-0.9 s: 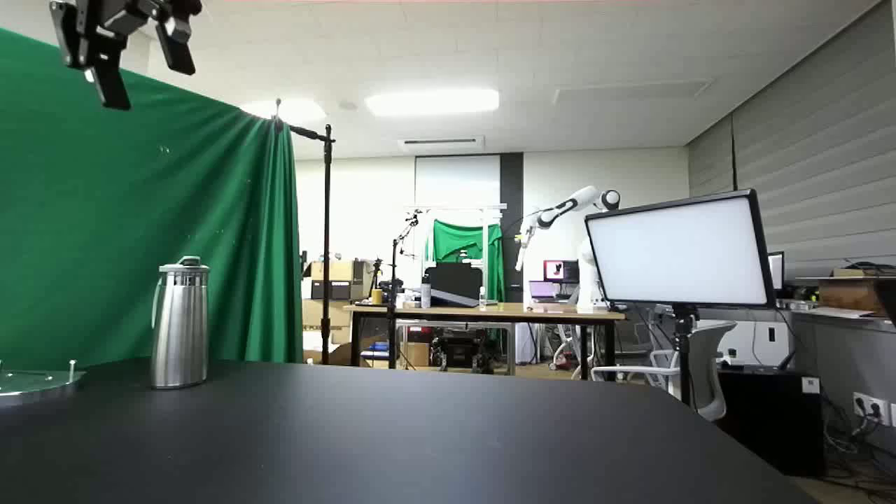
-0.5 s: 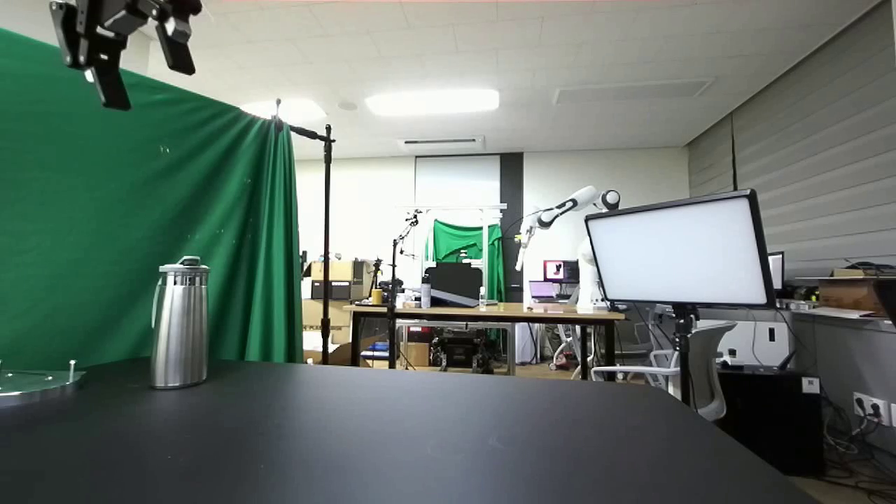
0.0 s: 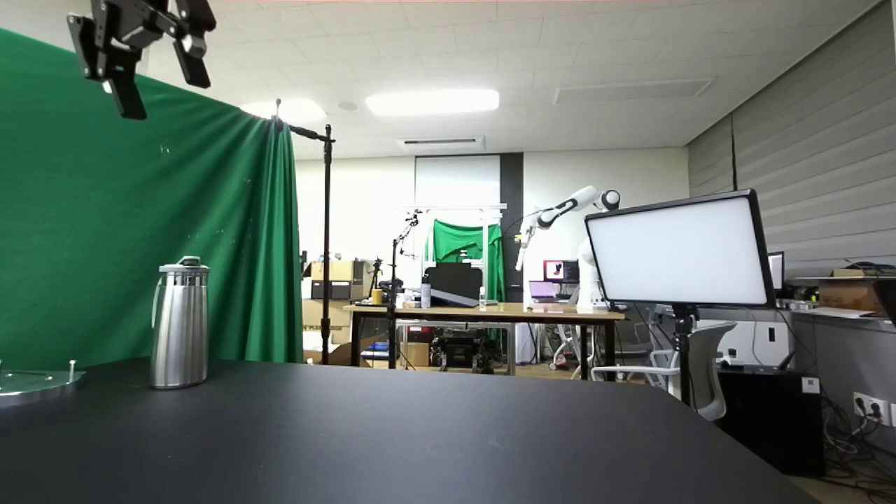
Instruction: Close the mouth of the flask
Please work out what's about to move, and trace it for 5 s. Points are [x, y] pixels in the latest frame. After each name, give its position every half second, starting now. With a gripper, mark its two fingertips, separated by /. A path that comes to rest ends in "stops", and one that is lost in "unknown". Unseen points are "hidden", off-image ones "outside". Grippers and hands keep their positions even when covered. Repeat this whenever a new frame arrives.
gripper: [199, 87]/[139, 116] [252, 150]/[198, 166] [249, 184]/[200, 191] [246, 195]/[198, 200] [248, 200]/[202, 204] [239, 220]/[211, 221] [212, 229]/[206, 230] [211, 242]/[210, 242] [202, 249]/[202, 249] [200, 253]/[200, 253] [199, 262]/[198, 262]

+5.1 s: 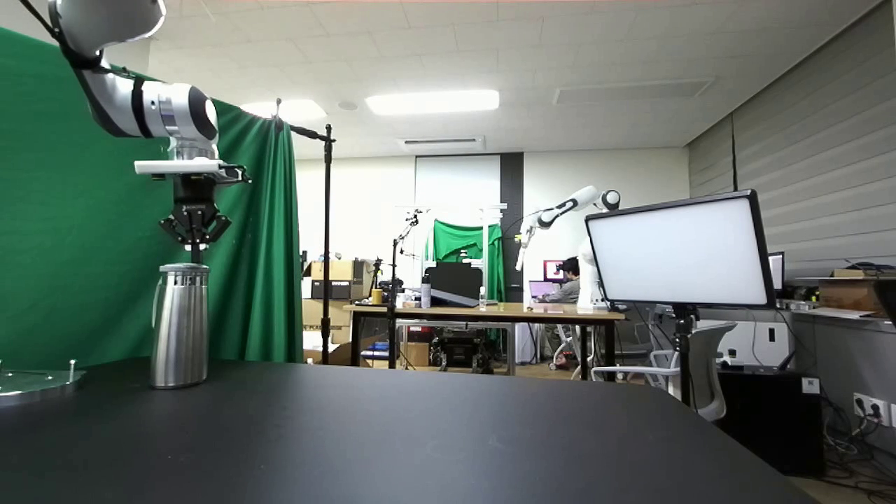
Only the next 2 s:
gripper: [199, 262]/[198, 262] [201, 257]/[200, 257] [221, 216]/[214, 217] [262, 196]/[229, 198] [277, 190]/[227, 190]

